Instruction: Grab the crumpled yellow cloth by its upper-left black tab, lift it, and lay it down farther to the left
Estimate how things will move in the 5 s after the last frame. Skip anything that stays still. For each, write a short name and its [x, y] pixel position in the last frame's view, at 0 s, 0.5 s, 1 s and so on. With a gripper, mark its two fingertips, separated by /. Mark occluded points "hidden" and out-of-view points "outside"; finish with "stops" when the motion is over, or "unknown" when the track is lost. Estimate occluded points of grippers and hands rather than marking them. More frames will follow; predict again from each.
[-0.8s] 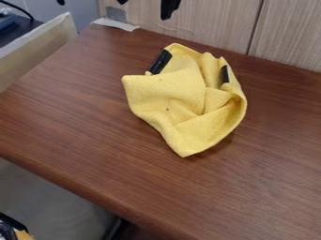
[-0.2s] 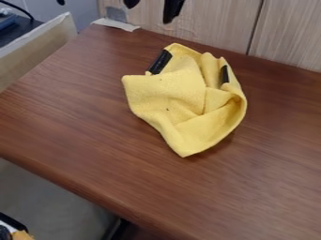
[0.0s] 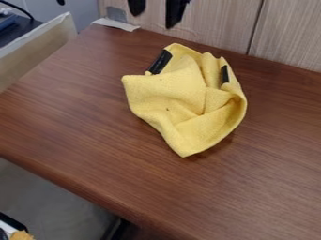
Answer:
yellow cloth with black tabs: [187, 98] [187, 98] [186, 99] [186, 100] [186, 100] [184, 97] [169, 86] [154, 74] [155, 77] stops
black robot gripper: [137, 15]/[170, 28] [151, 45]/[179, 54] [154, 71]/[178, 72] [156, 71]/[168, 72] [157, 72]/[162, 73] [148, 66]/[153, 66] [128, 43]/[133, 44] [108, 21]/[113, 21] [99, 48]/[104, 48] [93, 54]/[110, 56] [87, 51]/[115, 56]

